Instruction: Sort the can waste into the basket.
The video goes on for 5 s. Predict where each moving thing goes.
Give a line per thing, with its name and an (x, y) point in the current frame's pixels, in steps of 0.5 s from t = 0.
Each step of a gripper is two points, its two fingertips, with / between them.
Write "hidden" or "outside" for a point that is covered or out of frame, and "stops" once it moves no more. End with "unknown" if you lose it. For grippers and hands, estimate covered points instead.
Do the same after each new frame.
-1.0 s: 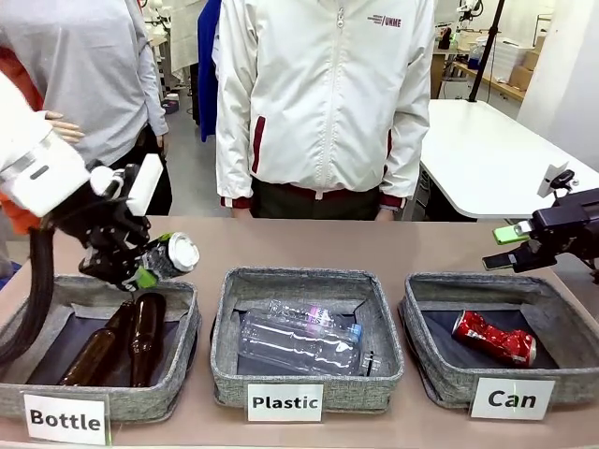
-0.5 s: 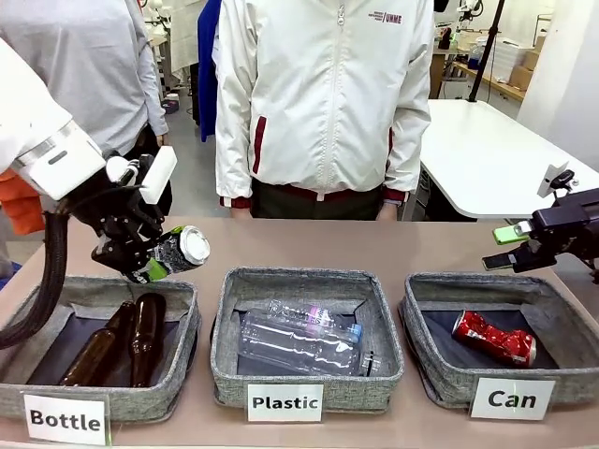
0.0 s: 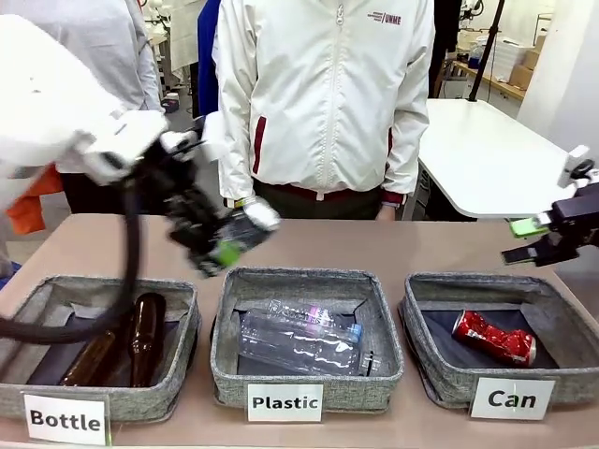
black Pepsi can: (236, 237) (443, 232) (506, 268) (510, 291) (507, 293) (492, 358) stops
crushed red can: (494, 339) (494, 339) (494, 339) (494, 339) (494, 339) (504, 331) stops
robot's left gripper: (236, 258)/(237, 241) (441, 248)/(428, 237) (504, 283)/(491, 269) (507, 308)/(498, 293) (508, 312)/(493, 287) (504, 313)/(488, 284) (498, 307)/(481, 279) (444, 258)/(421, 239) (277, 223)/(252, 219) (134, 212)/(131, 229) (124, 206)/(123, 224)
robot's right gripper: (506, 258)/(515, 230) outside outside outside outside outside outside (596, 274)/(597, 243) (483, 252)/(481, 219) (433, 247)/(436, 206) (437, 248)/(439, 208)

